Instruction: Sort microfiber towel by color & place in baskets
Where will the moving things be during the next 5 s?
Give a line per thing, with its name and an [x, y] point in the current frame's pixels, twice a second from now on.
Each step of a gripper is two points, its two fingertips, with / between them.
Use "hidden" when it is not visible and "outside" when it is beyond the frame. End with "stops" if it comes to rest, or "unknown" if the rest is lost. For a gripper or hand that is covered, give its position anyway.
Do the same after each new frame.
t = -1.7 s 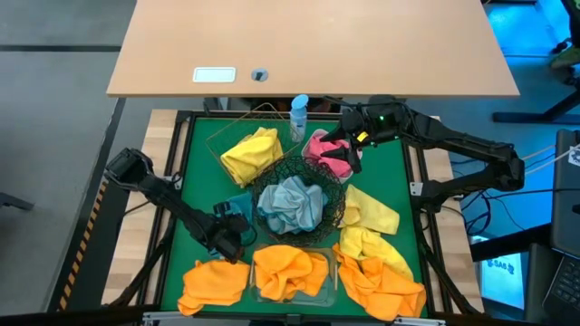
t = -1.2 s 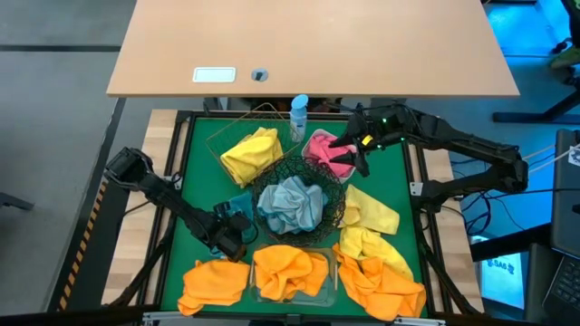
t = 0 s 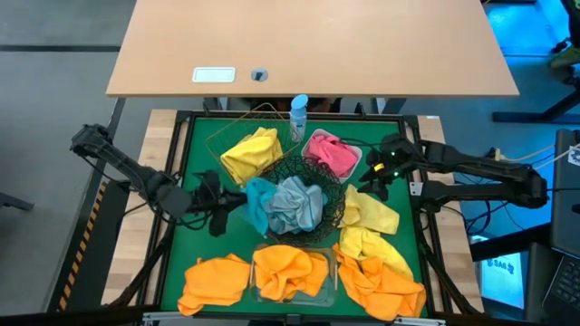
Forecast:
teal towel: [259, 202] [270, 201] [281, 200] [280, 201] [279, 202] stops
pale yellow towel: [367, 212] [367, 212] [367, 212] [367, 212] [367, 212] [367, 210] [367, 206] [347, 195] [322, 183] [299, 161] [282, 139]
robot's left gripper: [251, 197]/[251, 197] [277, 196]/[277, 196] [280, 204]/[281, 206] [280, 204]/[281, 212] [277, 212]/[278, 221] [274, 209]/[274, 218] [264, 215]/[263, 224] [252, 230]/[251, 239] stops
robot's right gripper: [358, 191]/[359, 182] [358, 191]/[360, 183] [358, 200]/[361, 190] [356, 208]/[362, 197] [353, 214]/[360, 204] [356, 213]/[358, 210] [360, 205]/[360, 205] [352, 197]/[352, 196] [329, 187]/[329, 187] [311, 163]/[311, 163] [289, 132]/[289, 132]

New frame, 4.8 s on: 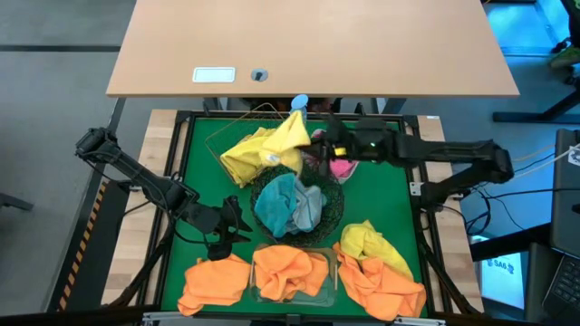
pale yellow towel: [285, 143] [276, 134] [267, 125] [262, 122] [265, 129] [269, 137] [270, 141] stops
robot's left gripper: [252, 232]/[250, 241] [252, 232]/[250, 240] [252, 232]/[251, 240] [252, 231]/[251, 240] [252, 231]/[251, 240] [252, 232]/[250, 240] [246, 243]/[244, 251] [236, 250]/[235, 258] [237, 249]/[236, 257] [250, 188]/[254, 195] [255, 157]/[260, 164]
robot's right gripper: [297, 145]/[297, 145] [282, 124]/[282, 124] [275, 127]/[275, 127] [267, 116]/[267, 116] [269, 126]/[271, 124] [270, 136]/[277, 127] [281, 147]/[288, 137] [278, 142]/[286, 132] [273, 137]/[281, 131] stops

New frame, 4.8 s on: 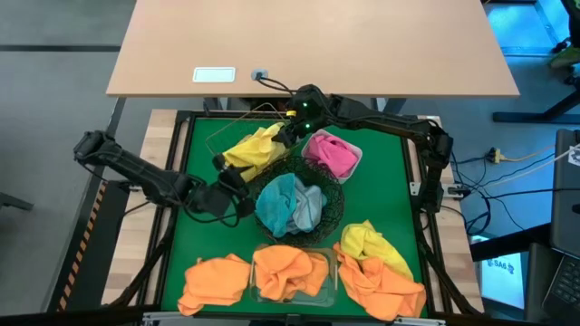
robot's left gripper: [254, 168]/[259, 176] [259, 150]/[264, 158] [265, 150]/[269, 158] [264, 144]/[267, 152] [255, 144]/[255, 145] [242, 148]/[242, 149] [245, 148]/[250, 155] [246, 183]/[248, 191] [229, 227]/[231, 236] [227, 253]/[228, 263] [227, 281]/[226, 292]
robot's right gripper: [273, 139]/[280, 133] [273, 139]/[280, 133] [273, 139]/[280, 133] [273, 139]/[280, 133] [273, 141]/[279, 136] [273, 143]/[279, 137] [273, 143]/[279, 138] [285, 146]/[291, 138] [302, 171]/[307, 158] [316, 212]/[316, 195] [343, 239]/[342, 221]

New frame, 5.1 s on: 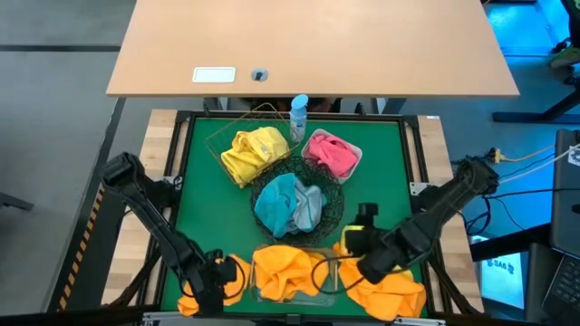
orange towel: [214, 283] [214, 283] [214, 283] [217, 287] [230, 295] [269, 279] [285, 277] [279, 276] stops
robot's left gripper: [226, 285]/[225, 296] [225, 288]/[225, 299] [223, 288]/[222, 298] [223, 296]/[223, 297] [240, 288]/[240, 288] [268, 274]/[268, 274] [287, 273]/[287, 273] [275, 277]/[274, 278] [277, 271]/[275, 280] stops
robot's right gripper: [348, 242]/[348, 224] [360, 244]/[363, 227] [358, 250]/[361, 234] [357, 252]/[360, 236] [357, 252]/[360, 236] [357, 253]/[360, 237] [355, 255]/[358, 239] [355, 255]/[358, 239] [357, 256]/[360, 240] [367, 245]/[371, 230] [366, 236]/[371, 223]

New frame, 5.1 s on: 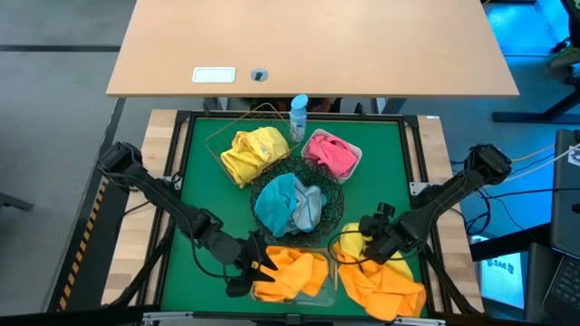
bright yellow towel: [374, 250] [373, 249] [366, 217] [351, 188] [301, 146] [273, 121] [264, 125] [262, 128] [265, 134] stops
robot's left gripper: [277, 271]/[274, 280] [268, 258]/[265, 268] [248, 220]/[247, 230] [248, 218]/[247, 228] [255, 217]/[254, 227] stops
robot's right gripper: [365, 237]/[368, 226] [365, 233]/[365, 232] [371, 211]/[371, 211] [361, 177]/[361, 176] [313, 128]/[313, 128] [278, 93]/[278, 93] [265, 106]/[265, 105] [262, 110]/[263, 109] [268, 125]/[274, 117] [289, 133]/[295, 124] [321, 197]/[323, 186]

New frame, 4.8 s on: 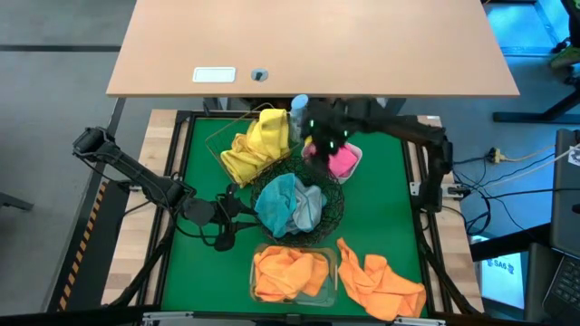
orange towel: [380, 286] [380, 286] [380, 286] [380, 286] [380, 286] [379, 287] [374, 281] [339, 274] [316, 272] [306, 273] [295, 275]
robot's right gripper: [309, 164]/[313, 155] [340, 245]/[339, 231] [370, 276]/[371, 261] [375, 288]/[375, 275] [373, 286]/[373, 274] [373, 284]/[373, 280] [375, 279]/[375, 279] [355, 269]/[355, 268] [322, 273]/[322, 272] [308, 268]/[308, 266] [316, 269]/[316, 268]

